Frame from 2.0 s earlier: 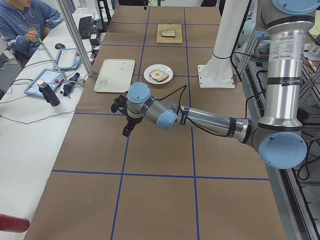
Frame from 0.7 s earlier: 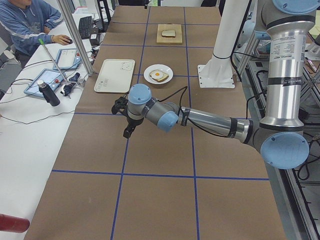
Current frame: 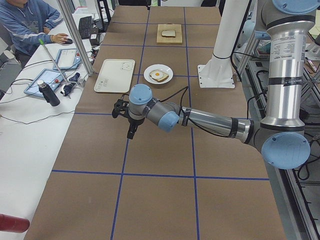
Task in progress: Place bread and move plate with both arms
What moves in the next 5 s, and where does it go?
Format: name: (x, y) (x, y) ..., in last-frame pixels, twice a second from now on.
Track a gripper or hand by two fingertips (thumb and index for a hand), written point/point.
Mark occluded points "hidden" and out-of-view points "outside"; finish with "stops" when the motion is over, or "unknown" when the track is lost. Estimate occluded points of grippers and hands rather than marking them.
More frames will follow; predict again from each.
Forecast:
plain bread slice: (169, 34) (169, 34) (169, 34) (169, 34) (169, 34) (167, 34) (166, 34) (163, 41) (159, 52) (155, 62) (156, 66)
human hand on the left: (65, 35)/(69, 38) (55, 38)/(59, 41) (45, 42)/(48, 44) (34, 45)/(38, 48) (32, 47)/(36, 50) stops
human hand on the right: (44, 30)/(46, 34) (43, 33)/(44, 37) (42, 36)/(42, 40) (42, 38)/(40, 43) (42, 38)/(40, 43) (42, 38)/(40, 43) (42, 38)/(40, 43) outside outside outside outside
robot's right gripper: (148, 10)/(147, 7) (159, 18)/(158, 15) (164, 29)/(164, 25) (167, 34)/(167, 30) (168, 34)/(168, 32) (168, 33)/(168, 32) (166, 31)/(166, 31) (159, 29)/(159, 29) (152, 39)/(152, 39) (157, 60)/(157, 60) (162, 67)/(162, 67)

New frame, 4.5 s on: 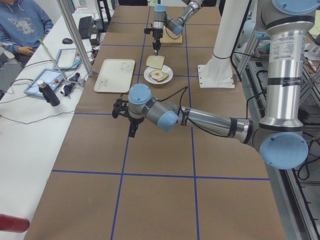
plain bread slice: (155, 62) (156, 66) (157, 70) (158, 73) (158, 73) hidden hidden (158, 73) stops
robot's left gripper: (132, 134)/(137, 119) (133, 134)/(137, 119) (133, 134)/(137, 119) (132, 133)/(137, 118) (134, 119)/(137, 104) (145, 92)/(145, 79) (152, 86)/(152, 75) (153, 85)/(153, 78) (152, 85)/(151, 78) (152, 86)/(152, 79) (156, 86)/(155, 80)
robot's right gripper: (157, 59)/(157, 59) (162, 67)/(162, 67) (159, 67)/(159, 67) (159, 67)/(159, 67) (157, 61)/(162, 62) (151, 46)/(154, 45) (147, 34)/(149, 32) stops

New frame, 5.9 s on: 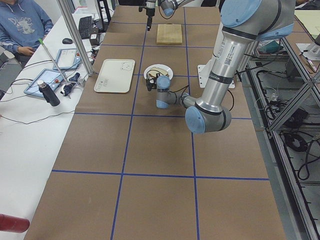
plain bread slice: (158, 72) (158, 72) (155, 69) (150, 66) (135, 62) (125, 62) (120, 66) (115, 69) stops
round white plate: (158, 74) (158, 73) (155, 71) (150, 68) (135, 64) (126, 64) (120, 68) (115, 72) stops
bread slice with fried egg: (159, 75) (159, 75) (156, 72) (150, 69) (135, 65) (126, 65) (120, 68) (115, 72) stops
human hand on the left: (31, 47)/(35, 51) (31, 47)/(35, 51) (31, 47)/(35, 51) (31, 47)/(35, 51) (31, 47)/(35, 51) (31, 47)/(35, 51) (31, 47)/(35, 51) (31, 47)/(35, 51) (31, 47)/(35, 51) (24, 52)/(27, 56) (18, 56)/(19, 61)
robot's left gripper: (159, 85)/(158, 81) (159, 83)/(159, 82) (159, 81)/(159, 81) (154, 76)/(154, 75) (142, 69)/(142, 69) (130, 71)/(130, 71) (125, 74)/(125, 73) (124, 75)/(124, 74) (128, 73)/(124, 68) (137, 77)/(131, 67) (141, 92)/(138, 80)
robot's right gripper: (148, 31)/(149, 29) (148, 31)/(149, 29) (148, 31)/(149, 28) (147, 29)/(149, 27) (146, 26)/(147, 24) (145, 23)/(147, 21) stops

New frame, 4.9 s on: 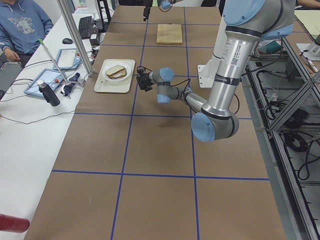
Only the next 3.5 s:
robot's left gripper: (141, 88)/(137, 76) (132, 107)/(133, 95) (122, 131)/(128, 120) (126, 141)/(133, 127) (136, 151)/(141, 136) stops
robot's right gripper: (144, 21)/(146, 20) (144, 19)/(145, 17) (145, 16)/(145, 12) (147, 11)/(146, 6) stops

